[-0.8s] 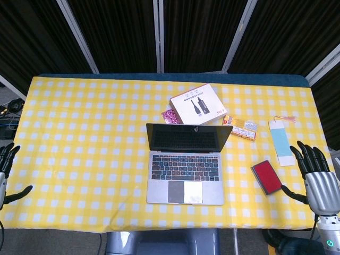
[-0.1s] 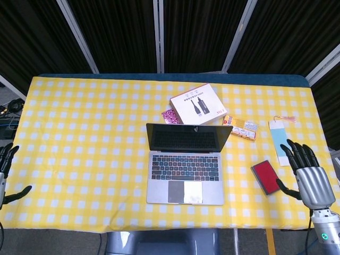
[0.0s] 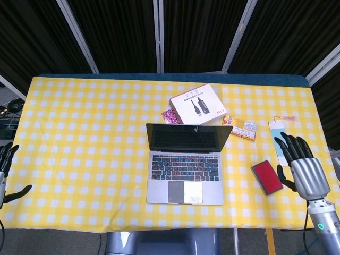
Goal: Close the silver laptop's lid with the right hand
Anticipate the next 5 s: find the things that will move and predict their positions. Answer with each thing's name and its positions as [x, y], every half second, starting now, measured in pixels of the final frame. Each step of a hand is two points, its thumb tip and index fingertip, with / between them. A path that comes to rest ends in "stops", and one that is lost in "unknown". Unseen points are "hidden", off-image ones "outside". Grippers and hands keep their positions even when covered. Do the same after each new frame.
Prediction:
silver laptop: [186, 163] [186, 163] [186, 163] [186, 163] [185, 168] [184, 177] stops
left robot hand: [31, 186]/[19, 146] [32, 183]/[20, 143] [32, 181]/[21, 142] [32, 181]/[21, 142] [33, 181]/[22, 142] [33, 182]/[22, 142] [34, 182]/[23, 143] [34, 182]/[24, 143] [35, 183]/[26, 144] stops
right robot hand: [279, 166]/[275, 138] [249, 134]/[233, 107] [218, 129]/[203, 106] [212, 136]/[198, 118] [208, 146]/[193, 130] [203, 171]/[186, 158] [202, 183]/[187, 174] [203, 194]/[190, 187] [208, 194]/[196, 186] [225, 187]/[212, 167] [246, 179]/[237, 145]

